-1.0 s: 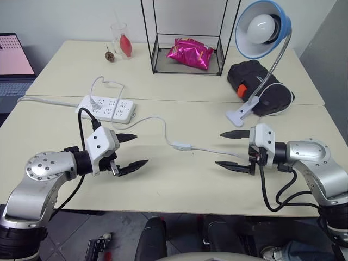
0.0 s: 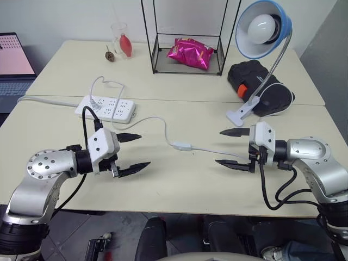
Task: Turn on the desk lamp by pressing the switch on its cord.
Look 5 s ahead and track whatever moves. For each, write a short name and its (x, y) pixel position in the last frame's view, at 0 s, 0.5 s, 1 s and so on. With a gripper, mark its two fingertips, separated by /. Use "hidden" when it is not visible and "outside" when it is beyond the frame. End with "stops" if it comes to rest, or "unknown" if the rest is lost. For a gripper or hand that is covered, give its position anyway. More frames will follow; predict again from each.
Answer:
white inline cord switch: (182, 146) (182, 146) (182, 146) (182, 147) (180, 147) (179, 147) (178, 149) (178, 151) (180, 152) (181, 151) (177, 155)
left gripper: (142, 136)/(151, 162) (147, 137)/(154, 163) (150, 139)/(156, 165) (151, 140)/(157, 167) (153, 139)/(160, 167) (162, 135)/(169, 163) (172, 136)/(178, 161) (177, 141)/(181, 158) (179, 149)/(182, 158) (180, 148)/(183, 158) (172, 142)/(176, 166)
right gripper: (219, 133)/(215, 160) (201, 132)/(197, 156) (190, 134)/(187, 156) (188, 140)/(185, 155) (187, 143)/(185, 151) (185, 143)/(184, 152) (185, 144)/(184, 154) (185, 145)/(184, 155) (186, 146)/(185, 156) (188, 146)/(186, 156) (183, 149)/(183, 158)

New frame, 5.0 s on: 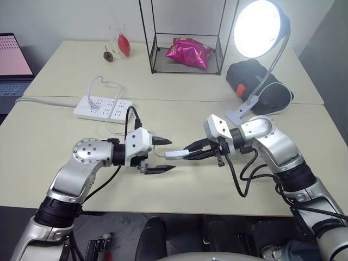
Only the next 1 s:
white inline cord switch: (177, 155) (181, 147) (183, 147)
left gripper: (172, 142)/(176, 166) (163, 143)/(168, 167) (153, 141)/(161, 162)
right gripper: (183, 149)/(183, 158) (187, 143)/(186, 150) (196, 132)/(197, 151)

